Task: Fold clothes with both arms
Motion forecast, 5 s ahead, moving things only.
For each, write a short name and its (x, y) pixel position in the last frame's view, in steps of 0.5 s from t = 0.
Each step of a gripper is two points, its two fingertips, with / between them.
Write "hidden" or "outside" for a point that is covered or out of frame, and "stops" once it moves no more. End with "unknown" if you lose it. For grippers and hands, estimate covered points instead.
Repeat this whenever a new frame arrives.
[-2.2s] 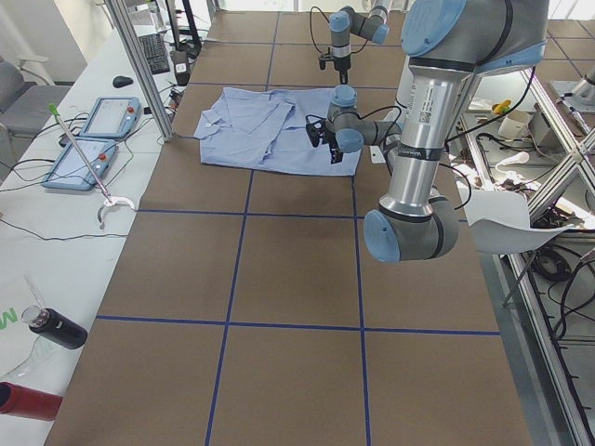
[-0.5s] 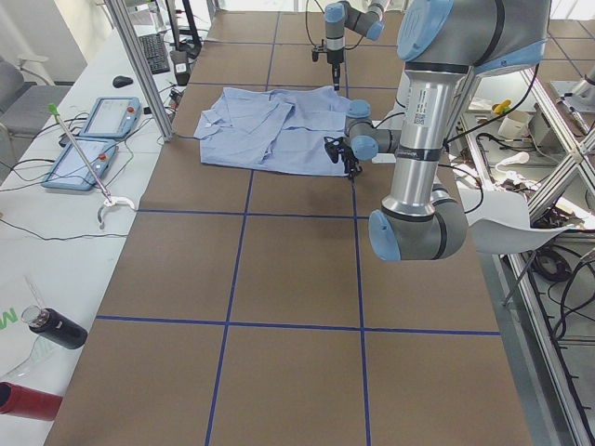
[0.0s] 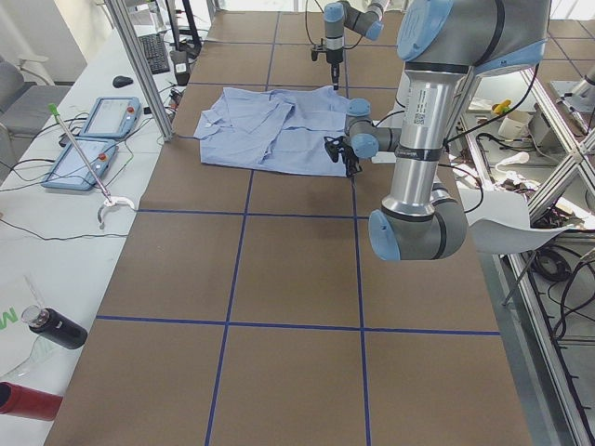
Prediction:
light blue shirt: (275, 132) (276, 131) (284, 131) (292, 131) (298, 131) (297, 133) (295, 135) stops
robot's left gripper: (350, 177)/(348, 175) (349, 171)/(349, 171) (354, 150)/(354, 150) (371, 138)/(371, 138) (383, 134)/(383, 134) (371, 147)/(370, 147) (362, 152)/(362, 152) (364, 155)/(364, 155) stops
robot's right gripper: (337, 90)/(337, 90) (337, 90)/(337, 90) (343, 87)/(343, 87) (354, 79)/(354, 79) (355, 71)/(355, 71) (344, 74)/(344, 74) (341, 76)/(341, 76) stops

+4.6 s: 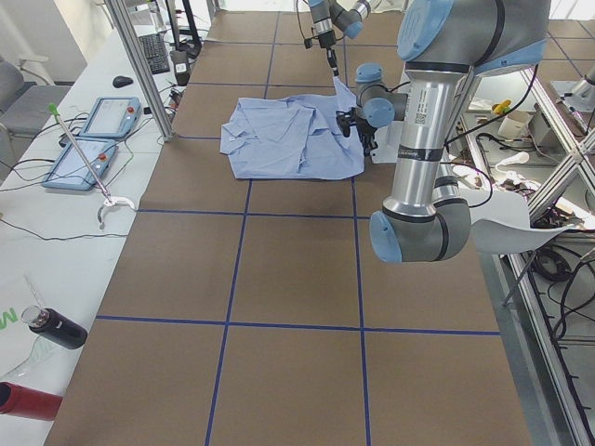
light blue shirt: (295, 136) (292, 136) (289, 136) (286, 137) (280, 137) (274, 137) (271, 137) (268, 137) (266, 137) stops
robot's left gripper: (366, 156)/(366, 156) (366, 156)/(366, 156) (357, 147)/(357, 147) (344, 139)/(344, 139) (320, 136)/(320, 136) (289, 139)/(289, 139) (261, 143)/(261, 143) (244, 152)/(244, 152) (235, 169)/(235, 169) stops
robot's right gripper: (338, 76)/(338, 76) (336, 76)/(336, 76) (333, 75)/(333, 75) (321, 76)/(321, 76) (296, 70)/(296, 70) (272, 70)/(272, 70) (253, 72)/(253, 72) (240, 76)/(240, 76) (239, 83)/(239, 82) stops

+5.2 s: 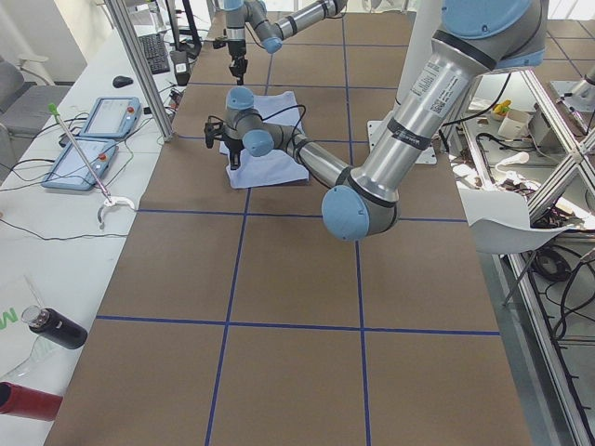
light blue shirt: (265, 141) (265, 141) (265, 141) (265, 141) (265, 141) (265, 141) (265, 141) (266, 140) (272, 134) (300, 117) (318, 107)
robot's left gripper: (234, 169)/(234, 163) (240, 161)/(239, 142) (243, 151)/(242, 132) stops
robot's right gripper: (241, 86)/(242, 85) (252, 82)/(257, 78) (275, 88)/(279, 83) (284, 94)/(288, 88) (290, 100)/(293, 94) (290, 99)/(292, 95) (288, 98)/(290, 94) (288, 93)/(289, 93) (302, 80)/(302, 80) (344, 64)/(344, 64) (379, 67)/(379, 67)

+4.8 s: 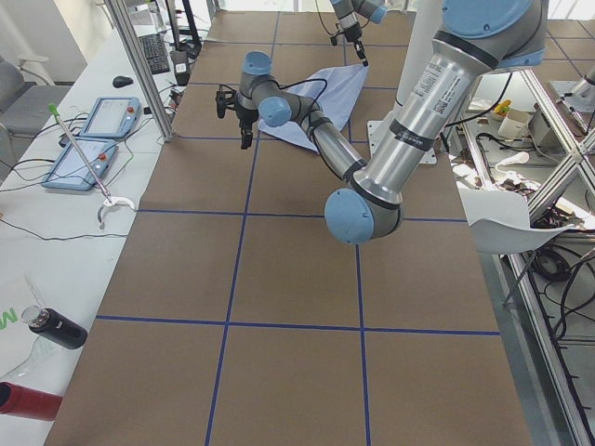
light blue shirt: (316, 107) (320, 107) (324, 107) (328, 107) (328, 107) (328, 107) (328, 107) (327, 108) (320, 113) (307, 119) (293, 125)
robot's left gripper: (244, 148)/(243, 129) (252, 147)/(251, 127) (288, 144)/(285, 125) (323, 147)/(318, 128) (324, 157)/(318, 140) (322, 152)/(318, 140) (321, 153)/(317, 143) (320, 146)/(320, 145) (299, 143)/(299, 142) (257, 149)/(257, 149) (227, 139)/(227, 139)
robot's right gripper: (367, 66)/(367, 66) (374, 69)/(374, 67) (323, 63)/(326, 60) (298, 62)/(302, 59) stops

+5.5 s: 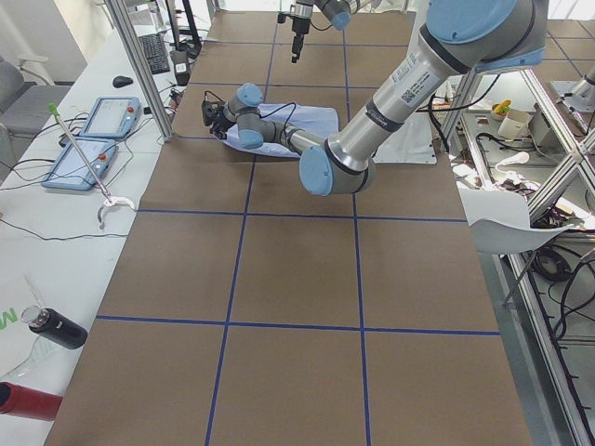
robot's left gripper: (213, 133)/(213, 132) (209, 133)/(209, 129) (219, 135)/(216, 115) (247, 143)/(242, 121) (257, 153)/(252, 131) (258, 155)/(253, 133) (259, 154)/(254, 133) (259, 154)/(254, 132) (259, 153)/(254, 132) (266, 153)/(261, 132) (305, 153)/(297, 135)
robot's right gripper: (295, 64)/(297, 60) (294, 64)/(296, 61) (296, 69)/(297, 65) (302, 82)/(302, 76) (313, 102)/(312, 93) (317, 113)/(315, 103) (319, 115)/(317, 107) (321, 113)/(321, 112) (322, 111)/(321, 111) (322, 111)/(322, 106) (323, 107)/(324, 99)

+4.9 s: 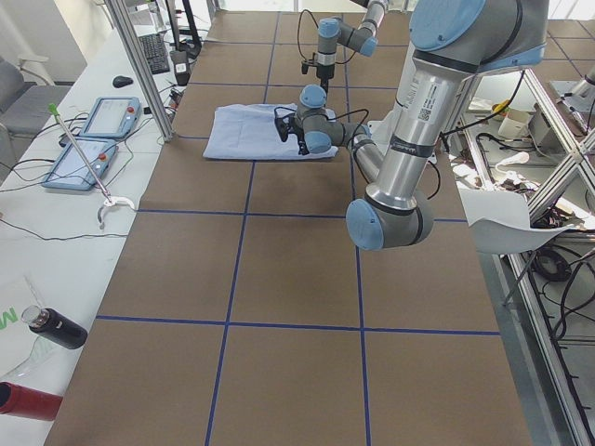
robot's left gripper: (299, 153)/(292, 134) (325, 155)/(317, 139) (333, 158)/(326, 143) (334, 157)/(328, 145) (332, 150)/(331, 149) (331, 148)/(331, 147) stops
robot's right gripper: (323, 108)/(324, 99) (321, 106)/(322, 97) (320, 105)/(321, 97) (319, 105)/(321, 96) (321, 108)/(325, 99) (325, 116)/(333, 108) (326, 120)/(335, 112) (326, 120)/(335, 112) (326, 120)/(334, 113) (327, 119)/(330, 116) (328, 115)/(328, 115)

